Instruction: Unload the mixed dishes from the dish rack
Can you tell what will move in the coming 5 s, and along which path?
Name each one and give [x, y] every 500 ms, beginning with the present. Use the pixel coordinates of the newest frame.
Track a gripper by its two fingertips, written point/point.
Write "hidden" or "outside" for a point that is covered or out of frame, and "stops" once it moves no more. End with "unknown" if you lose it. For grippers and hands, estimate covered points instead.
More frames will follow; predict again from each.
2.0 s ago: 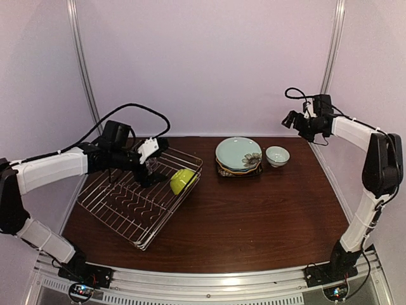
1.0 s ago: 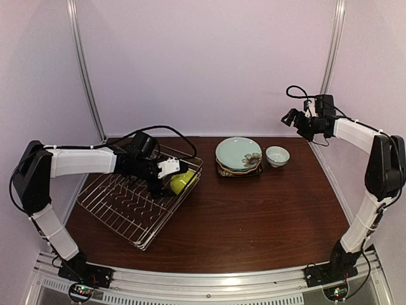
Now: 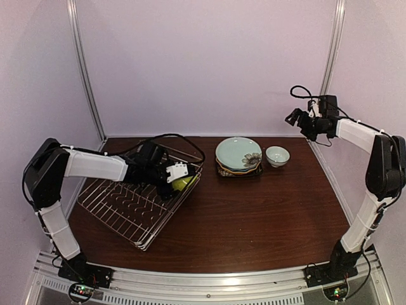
lime green bowl: [183, 180] [184, 174] [183, 168] [182, 151] [187, 130] [191, 110] [202, 112] [208, 113] [217, 111] [252, 91] [269, 108]
left gripper: [181, 191]/[189, 174] [182, 184]/[187, 168] [181, 180]/[185, 162] [180, 166]/[182, 146] [185, 142]/[179, 128] [188, 123]/[179, 111] [197, 126]/[187, 114] [201, 125]/[191, 114] [203, 125]/[192, 113] [198, 122]/[183, 114] [192, 123]/[176, 118]
right gripper: [298, 125]/[285, 120] [298, 125]/[285, 120] [298, 124]/[284, 119] [294, 111]/[284, 106] [271, 107]/[258, 104] [241, 109]/[233, 108] [217, 103]/[220, 104] [216, 108]/[221, 108] [226, 106]/[230, 106] [261, 91]/[264, 91] [277, 110]/[281, 110]

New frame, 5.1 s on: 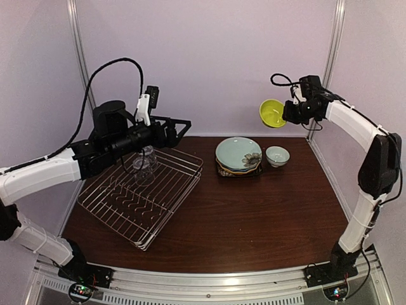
lime green bowl: [273, 114] [276, 129] [278, 143] [278, 148] [278, 151] stops
left gripper: [191, 123]/[174, 119] [189, 126]/[173, 122] [188, 128]/[172, 125] [188, 128]/[172, 124] [188, 127]/[172, 123] [188, 126]/[172, 123] [189, 126]/[172, 123] [189, 125]/[172, 122] [189, 125]/[172, 122] [188, 126]/[171, 123] [174, 129]/[160, 124]
right gripper: [282, 116]/[285, 116] [285, 131]/[288, 131] [287, 145]/[291, 145] [287, 150]/[290, 150] [287, 152]/[290, 152] [288, 152]/[291, 152] [290, 151]/[293, 152] [290, 151]/[293, 152] [290, 151]/[293, 152] [288, 151]/[295, 153] [290, 138]/[300, 141]

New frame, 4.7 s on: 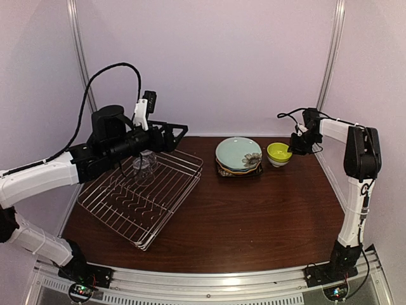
clear drinking glass: [143, 172] [143, 172] [143, 172] [143, 172] [143, 172] [144, 171] [148, 154] [157, 122] [168, 104] [175, 99] [179, 97]
left gripper: [188, 127]/[171, 124] [162, 130]/[151, 123] [151, 144]/[146, 134] [152, 161]/[152, 150] [151, 167]/[152, 155] [150, 169]/[151, 159] [152, 147]/[147, 142] [159, 113]/[147, 111] [168, 95]/[156, 94] [173, 89]/[162, 89] [175, 87]/[164, 89]
right gripper: [287, 151]/[296, 154] [292, 128]/[303, 131] [298, 114]/[311, 117] [301, 115]/[315, 118] [301, 122]/[314, 127] [298, 123]/[311, 129] [280, 120]/[293, 125] [245, 105]/[254, 112] [211, 97]/[214, 101] [199, 94]/[200, 97] [196, 92]/[198, 94]

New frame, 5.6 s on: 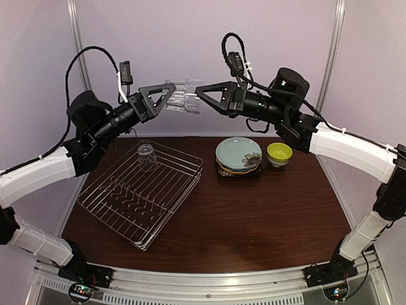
clear drinking glass: [184, 96] [230, 91] [272, 129] [289, 157] [288, 169] [287, 170] [286, 173] stops
left gripper: [176, 85]/[166, 88] [175, 93]/[162, 97] [176, 102]/[160, 102] [176, 104]/[160, 105] [176, 105]/[160, 105] [176, 106]/[160, 106] [176, 108]/[160, 108] [175, 110]/[158, 109] [155, 117]/[143, 110] [153, 131]/[143, 125] [154, 142]/[143, 138]
right gripper: [195, 90]/[197, 91] [238, 86]/[239, 88] [270, 124]/[272, 126] [283, 154]/[286, 156] [279, 166]/[283, 166] [277, 168]/[281, 168] [275, 170]/[280, 170] [273, 171]/[279, 171] [272, 154]/[280, 156] [283, 131]/[289, 139] [286, 118]/[292, 129]

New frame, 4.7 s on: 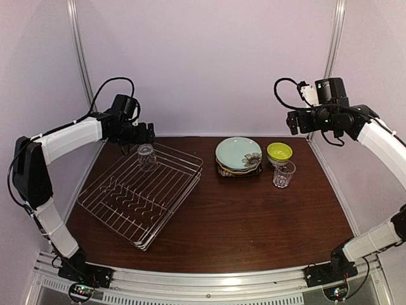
clear drinking glass: [147, 158] [147, 158] [148, 158] [149, 158] [148, 150] [150, 127] [170, 105] [187, 99] [194, 98] [195, 98] [202, 99]
left gripper: [153, 136]/[143, 131] [155, 145]/[143, 141] [155, 154]/[143, 150] [155, 157]/[144, 153] [155, 148]/[143, 146] [160, 124]/[147, 121] [182, 102]/[168, 102] [198, 95]/[185, 97] [205, 93]/[193, 96] [205, 93]/[193, 96] [202, 94]/[189, 97]
right gripper: [287, 123]/[293, 133] [285, 115]/[292, 126] [282, 115]/[291, 126] [281, 115]/[290, 127] [272, 120]/[282, 130] [259, 111]/[271, 118] [243, 94]/[249, 100] [227, 93]/[228, 98] [216, 95]/[215, 100] [211, 97]/[210, 100] [216, 97]/[216, 99]

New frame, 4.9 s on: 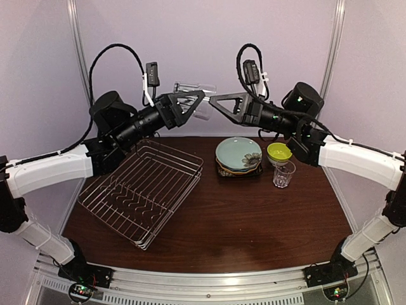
clear drinking glass: [195, 100] [222, 95] [260, 118] [285, 150] [305, 162] [305, 182] [299, 188] [296, 190] [292, 191] stops
left gripper: [205, 93]/[193, 97] [195, 96]/[179, 97] [194, 104]/[176, 103] [194, 108]/[176, 106] [194, 109]/[176, 107] [195, 110]/[177, 108] [195, 110]/[177, 108] [195, 110]/[177, 108] [195, 111]/[177, 109] [186, 111]/[167, 108] [148, 117]/[130, 110]
right gripper: [209, 98]/[209, 101] [236, 92]/[235, 95] [264, 114]/[265, 116] [283, 145]/[286, 148] [301, 158]/[305, 160] [300, 179]/[303, 180] [292, 188]/[295, 189] [287, 189]/[292, 189] [283, 189]/[288, 189] [273, 169]/[280, 175] [256, 145]/[269, 152]

